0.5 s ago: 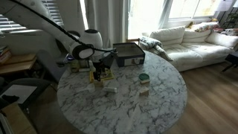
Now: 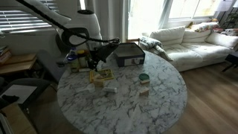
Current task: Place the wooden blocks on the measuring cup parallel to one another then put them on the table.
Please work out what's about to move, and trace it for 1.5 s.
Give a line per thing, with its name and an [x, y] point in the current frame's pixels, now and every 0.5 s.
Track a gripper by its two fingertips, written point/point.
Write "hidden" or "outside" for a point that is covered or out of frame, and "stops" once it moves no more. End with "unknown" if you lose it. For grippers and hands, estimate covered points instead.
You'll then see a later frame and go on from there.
gripper: [105, 63]/[97, 71] [105, 66]/[93, 72] [103, 71]/[90, 73] [103, 71]/[90, 72]

